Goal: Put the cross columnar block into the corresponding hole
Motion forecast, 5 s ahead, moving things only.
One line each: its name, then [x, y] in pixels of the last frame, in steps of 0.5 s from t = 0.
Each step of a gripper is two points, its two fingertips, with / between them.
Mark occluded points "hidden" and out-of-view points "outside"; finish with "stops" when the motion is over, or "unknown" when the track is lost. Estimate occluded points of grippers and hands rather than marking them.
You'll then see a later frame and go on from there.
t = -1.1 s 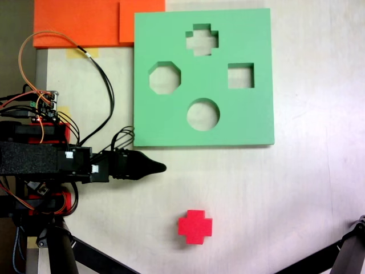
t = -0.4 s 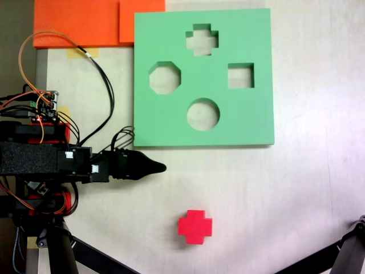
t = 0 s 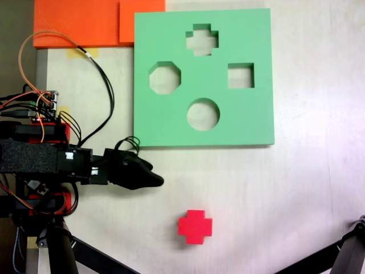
red cross-shaped block: [195, 227] [195, 227] [195, 227] [195, 227] [195, 227] [195, 220] [191, 216] [196, 170] [196, 87] [190, 55] [196, 43]
gripper: [135, 168]/[152, 166] [136, 177]/[157, 180] [124, 174]/[178, 181] [148, 186]/[203, 199] [150, 190]/[204, 205] [160, 195]/[197, 206] [158, 193]/[196, 204] [161, 166]/[198, 164] [168, 93]/[194, 66] [164, 70]/[184, 38] [176, 55]/[193, 23]

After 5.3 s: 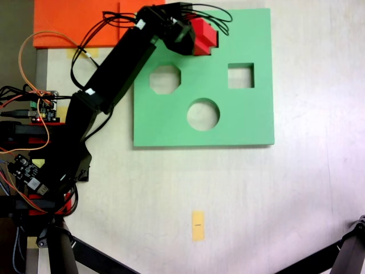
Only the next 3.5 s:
gripper: [178, 50]/[195, 17] [180, 52]/[197, 20] [177, 63]/[202, 14] [156, 74]/[182, 27] [181, 166]/[215, 165] [157, 165]/[174, 163] [139, 163]/[156, 160] unknown

